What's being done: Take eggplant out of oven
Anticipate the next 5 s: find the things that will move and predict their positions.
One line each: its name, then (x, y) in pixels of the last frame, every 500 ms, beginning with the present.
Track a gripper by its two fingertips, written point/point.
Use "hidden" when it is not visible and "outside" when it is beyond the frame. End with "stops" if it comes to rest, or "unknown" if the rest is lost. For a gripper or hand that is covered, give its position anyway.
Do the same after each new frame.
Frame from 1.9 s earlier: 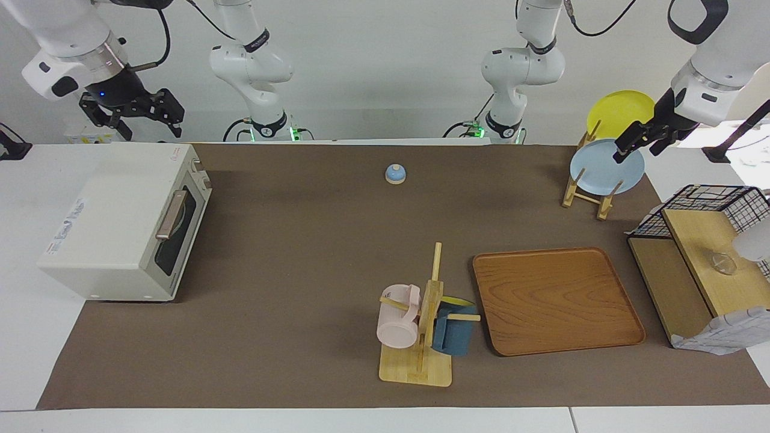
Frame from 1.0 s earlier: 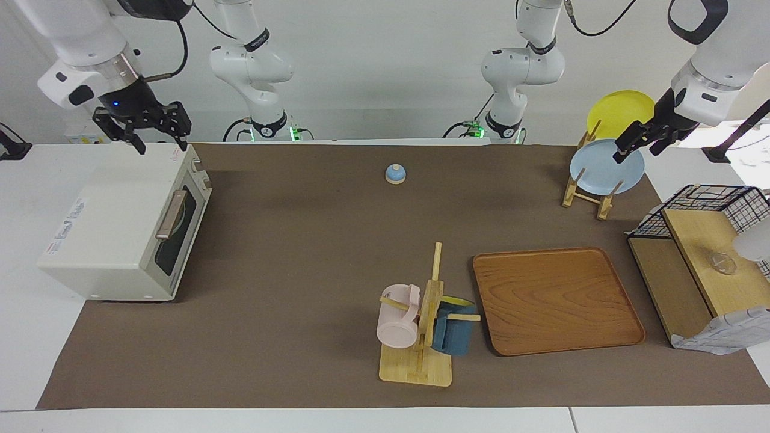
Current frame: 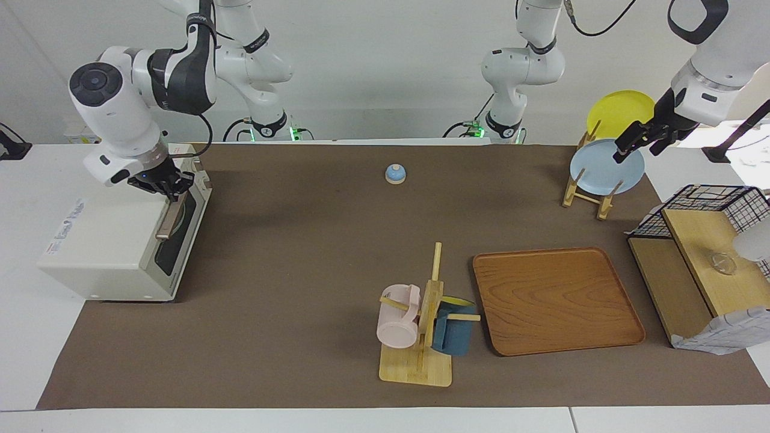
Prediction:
toaster oven door: (177, 233) (181, 235) (220, 249) stops
pale green plate: hidden hidden (182, 221) (185, 221) (186, 221) (186, 222) (202, 223) (278, 218) (393, 235) (413, 234) (415, 233)
dark purple eggplant: hidden hidden (178, 224) (189, 223) (187, 227) (191, 226) (204, 227) (261, 226) (380, 240) (410, 230) (414, 229)
robot's left gripper: (619, 160)/(653, 152) (619, 160)/(653, 152) (619, 160)/(653, 152) (619, 160)/(653, 152) (619, 160)/(653, 152) (618, 160)/(653, 153) (618, 160)/(652, 153) (619, 160)/(653, 153) (638, 158)/(669, 148) (635, 162)/(665, 152) (493, 204)/(516, 186)
robot's right gripper: (174, 198)/(174, 198) (188, 208)/(188, 208) (252, 257)/(252, 257) (272, 246)/(283, 248) (224, 216)/(244, 220) (215, 224)/(234, 224) (222, 221)/(223, 221) (308, 210)/(309, 210) (427, 239)/(428, 239) (421, 218)/(441, 224) (322, 216)/(326, 217)

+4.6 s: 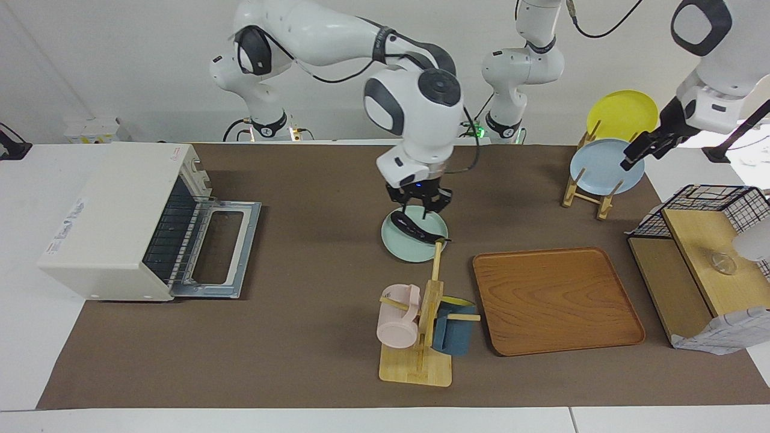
toaster oven door: (220, 249) (220, 249) (220, 249) (220, 249) (220, 249) (220, 249) (220, 249) (219, 248) (211, 244) (182, 235) (177, 233)
dark purple eggplant: (414, 229) (414, 229) (414, 229) (419, 228) (514, 247) (559, 289) stops
robot's left gripper: (627, 167)/(656, 156) (477, 208)/(499, 190) (418, 246)/(437, 227) (416, 241)/(423, 234) (513, 260)/(522, 256) (550, 289)/(571, 289) (563, 252)/(600, 249) (603, 174)/(642, 170) stops
robot's right gripper: (405, 213)/(425, 219) (322, 216)/(326, 217) (322, 216)/(326, 217) (303, 223)/(306, 223) (225, 230)/(228, 230) (253, 238)/(256, 239) (270, 243)/(273, 243) (254, 246)/(257, 246) (243, 237)/(247, 236) (188, 202)/(193, 202) (193, 189)/(198, 188)

